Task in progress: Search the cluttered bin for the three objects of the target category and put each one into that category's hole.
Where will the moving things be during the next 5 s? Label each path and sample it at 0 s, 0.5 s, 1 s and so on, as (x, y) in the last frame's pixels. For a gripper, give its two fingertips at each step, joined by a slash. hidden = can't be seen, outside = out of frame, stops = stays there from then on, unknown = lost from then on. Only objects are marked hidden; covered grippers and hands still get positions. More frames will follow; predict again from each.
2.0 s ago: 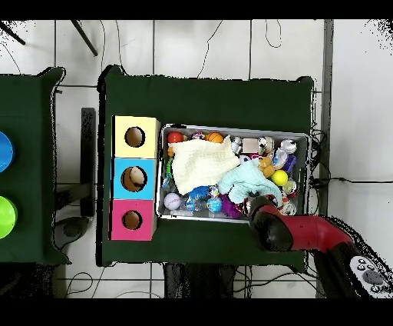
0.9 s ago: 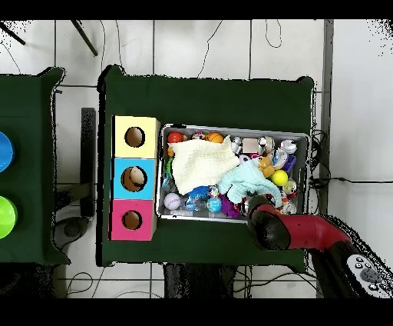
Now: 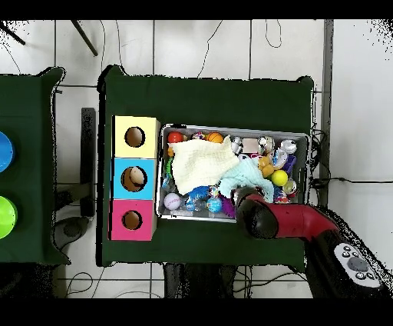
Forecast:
light blue cloth: (246, 180) (244, 177) (242, 173) (239, 169) hidden (229, 161) hidden hidden (209, 143) (200, 138) (189, 135)
gripper: (244, 186)/(244, 186) (239, 182)/(239, 182) (235, 174)/(235, 174) (230, 166)/(230, 166) (230, 160)/(230, 160) (232, 151)/(232, 151) (232, 146)/(232, 146) (227, 140)/(227, 140) (214, 133)/(214, 133) (197, 134)/(197, 134) (185, 135)/(199, 133)

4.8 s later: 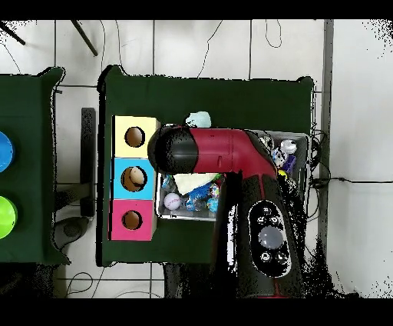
gripper: (187, 135)/(196, 134) (190, 136)/(204, 134) (195, 137)/(209, 135) (212, 137)/(226, 136) (240, 138)/(254, 139) (254, 138)/(268, 140) (253, 133)/(267, 134) (253, 135)/(266, 136) (257, 140)/(270, 141) (259, 142)/(272, 143) (256, 144)/(268, 144)

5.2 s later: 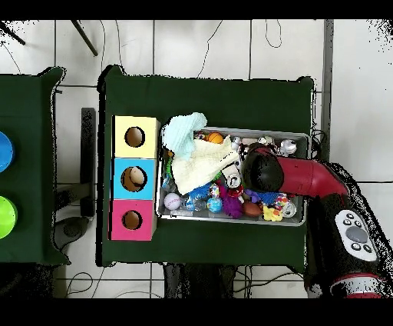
small brown plush toy: hidden hidden hidden hidden hidden (263, 165) (263, 165) (263, 166) (261, 166) (258, 168) (252, 168)
gripper: (253, 146)/(265, 145) (249, 150)/(261, 150) (253, 152)/(265, 151) (258, 152)/(270, 152) (260, 158)/(272, 157) (258, 165)/(270, 163) (259, 164)/(270, 163) (264, 164)/(266, 164) (264, 164)/(266, 164) (260, 166)/(262, 166) (255, 167)/(257, 167)

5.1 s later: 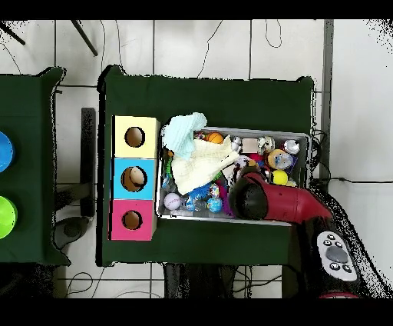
small brown plush toy: (251, 169) (233, 170) (215, 176) (199, 183) (188, 189) (175, 194) (143, 213) (138, 214) (149, 208) (144, 210) (140, 211)
gripper: (254, 167)/(256, 167) (237, 167)/(239, 167) (218, 173)/(220, 173) (202, 181)/(204, 181) (192, 187)/(194, 187) (179, 191)/(181, 192) (151, 207)/(153, 207) (140, 211)/(142, 212) (152, 205)/(154, 206) (148, 207)/(150, 207) (142, 208)/(144, 209)

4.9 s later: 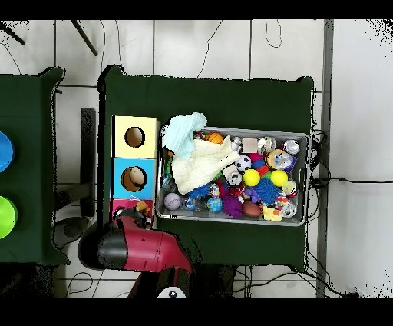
small brown plush toy: (140, 211) (138, 211) (133, 211) (129, 211) (125, 213) (121, 213) (120, 213) (122, 214) (130, 218) (134, 219) (135, 219)
gripper: (143, 208)/(145, 209) (141, 208)/(143, 209) (136, 208)/(138, 208) (132, 207)/(134, 208) (126, 209)/(128, 209) (123, 211)/(125, 211) (122, 211)/(124, 212) (122, 212)/(124, 212) (129, 215)/(131, 215) (139, 218)/(141, 219) (139, 218)/(141, 218)

